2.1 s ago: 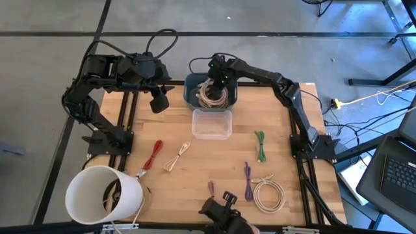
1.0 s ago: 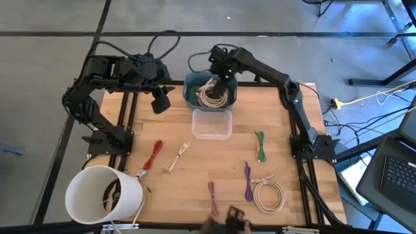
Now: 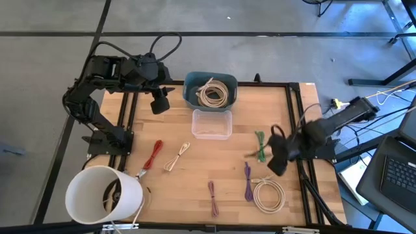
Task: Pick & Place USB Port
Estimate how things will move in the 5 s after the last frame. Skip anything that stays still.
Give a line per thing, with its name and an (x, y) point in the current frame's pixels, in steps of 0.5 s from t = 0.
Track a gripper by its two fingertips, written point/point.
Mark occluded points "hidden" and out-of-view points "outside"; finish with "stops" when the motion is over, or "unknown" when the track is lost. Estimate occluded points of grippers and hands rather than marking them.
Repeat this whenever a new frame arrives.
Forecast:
beige coiled cable: (268, 195) (268, 195) (268, 195) (268, 196) (266, 189) (257, 165) (234, 125) (216, 94) (212, 88) (212, 91) (212, 92)
robot's right gripper: (273, 166)/(278, 160) (281, 185)/(287, 180) (276, 189)/(281, 184) (274, 189)/(279, 184) (273, 182)/(274, 181) (272, 161)/(273, 160) (240, 119)/(241, 118) (222, 79)/(223, 79) (215, 78)/(215, 78) (218, 82)/(219, 81) (217, 84)/(217, 84)

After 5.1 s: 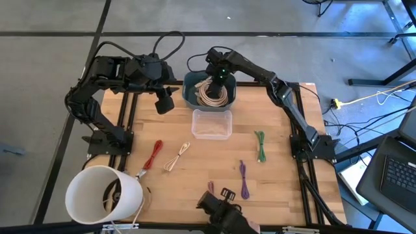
green cable bundle: (261, 146) (261, 146) (261, 146) (261, 146) (261, 146) (261, 146) (261, 146) (261, 146) (261, 146) (251, 134) (238, 109)
robot's left gripper: (176, 81)/(178, 88) (176, 81)/(178, 88) (174, 83)/(177, 91) (174, 84)/(177, 91) (174, 84)/(176, 91) (174, 84)/(176, 91) (174, 84)/(176, 91) (175, 82)/(177, 90) (184, 87)/(185, 94) stops
robot's right gripper: (217, 85)/(218, 83) (215, 82)/(219, 76) (214, 80)/(217, 74) (232, 88)/(235, 81) (239, 110)/(243, 103) (242, 135)/(247, 130) (269, 143)/(275, 141) (261, 147)/(267, 147) (259, 145)/(264, 145) (254, 137)/(254, 137) (235, 109)/(235, 109)

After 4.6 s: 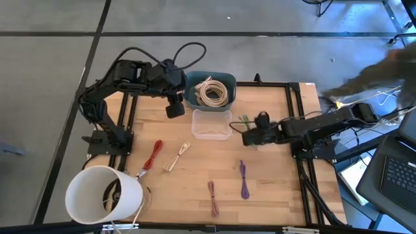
green cable bundle: (249, 131) (235, 104) (224, 107) (215, 117) (210, 119) stops
robot's left gripper: (185, 87)/(187, 94) (186, 86)/(188, 94) (184, 85)/(185, 93) (180, 83)/(182, 91) (180, 83)/(182, 91) (178, 85)/(180, 92) (178, 85)/(180, 92) (178, 85)/(180, 92) (178, 85)/(180, 93) (178, 87)/(180, 95) (178, 91)/(180, 98)
robot's right gripper: (249, 131)/(249, 131) (233, 105)/(234, 105) (221, 108)/(221, 107) (215, 118)/(215, 117) (209, 122)/(209, 122) (208, 120)/(208, 120) (209, 117)/(209, 116) (210, 118)/(210, 117) (209, 120)/(210, 114) (209, 114)/(210, 108) (228, 121)/(230, 115)

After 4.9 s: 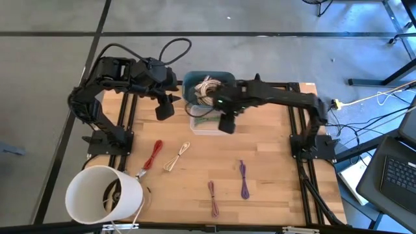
purple cable bundle: (244, 180) (244, 180) (244, 180) (244, 180) (244, 180) (244, 180) (244, 180) (243, 180) (238, 167) (229, 132) (220, 98)
robot's left gripper: (178, 91)/(180, 98) (178, 90)/(179, 97) (177, 86)/(178, 94) (160, 91)/(162, 98) (150, 112)/(148, 118) stops
robot's right gripper: (221, 118)/(223, 111) (242, 135)/(247, 129) (238, 160)/(244, 155) (249, 180)/(255, 178) (250, 174)/(256, 172) (245, 178)/(250, 177) (245, 177)/(250, 176) (240, 180)/(245, 179) (237, 167)/(238, 167) (219, 123)/(219, 123) (218, 99)/(218, 99)

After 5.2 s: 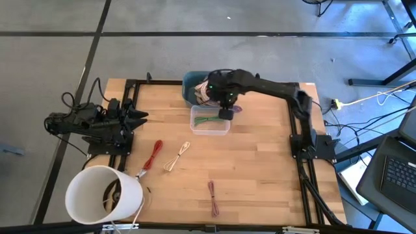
purple cable bundle: (223, 105) (213, 118) (210, 121) (211, 120) (211, 120) (211, 120) hidden (211, 120) stops
pink cable bundle: (213, 200) (213, 200) (213, 200) (213, 200) (213, 200) (213, 200) (213, 200) (213, 200) (213, 200) (213, 199) (203, 188)
robot's right gripper: (224, 106)/(224, 106) (213, 118)/(213, 118) (210, 121)/(210, 121) (211, 121)/(211, 120) (207, 118)/(208, 111) (217, 131)/(217, 125) (206, 156)/(208, 149) (204, 176)/(210, 172) (208, 192)/(215, 190) (211, 202)/(218, 201) (208, 199)/(209, 199)

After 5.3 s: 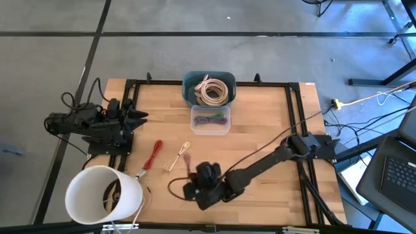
pink cable bundle: (190, 173) (201, 144) (209, 120) (210, 121) (210, 122) stops
robot's left gripper: (149, 115)/(147, 120) (149, 115)/(147, 120) (149, 115)/(147, 120) (149, 115)/(147, 120) (149, 115)/(147, 120) (149, 115)/(147, 120) (149, 115)/(147, 120) (149, 115)/(147, 120) (149, 115)/(147, 120) (147, 106)/(147, 111) (145, 98)/(146, 102)
robot's right gripper: (190, 173)/(190, 173) (204, 125)/(204, 125) (216, 117)/(216, 117) (213, 115)/(213, 115) (214, 126)/(214, 125) (215, 127)/(216, 125) (210, 122)/(212, 115) (243, 119)/(246, 112) (261, 119)/(264, 115) (285, 116)/(284, 111) (281, 114)/(281, 114)

